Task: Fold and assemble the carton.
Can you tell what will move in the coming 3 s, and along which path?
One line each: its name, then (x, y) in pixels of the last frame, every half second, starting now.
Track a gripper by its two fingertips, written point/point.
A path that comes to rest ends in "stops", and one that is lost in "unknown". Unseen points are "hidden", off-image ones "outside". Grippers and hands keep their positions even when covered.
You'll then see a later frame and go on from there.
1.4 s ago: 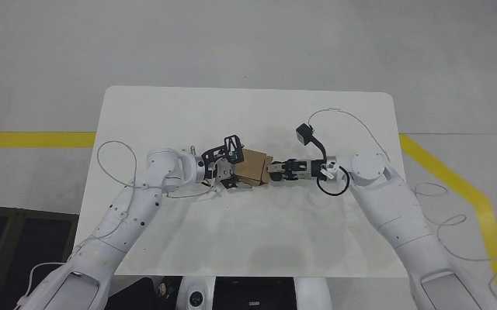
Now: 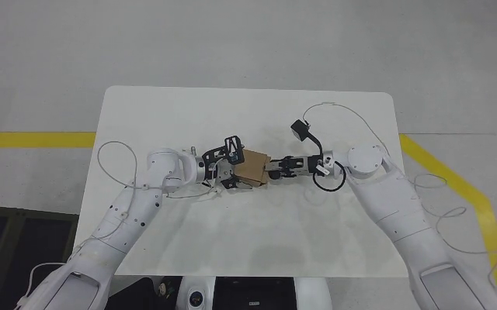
robot's left gripper: (240, 146)/(250, 189) (241, 147)/(251, 189) (240, 146)/(251, 189) (240, 146)/(250, 188) (228, 145)/(239, 188) (210, 120)/(231, 158) (189, 101)/(217, 134)
robot's right gripper: (264, 167)/(267, 170) (272, 173)/(272, 173) (264, 178)/(264, 178) (262, 175)/(262, 175) (274, 163)/(274, 163) (292, 143)/(300, 135) (314, 122)/(335, 102)

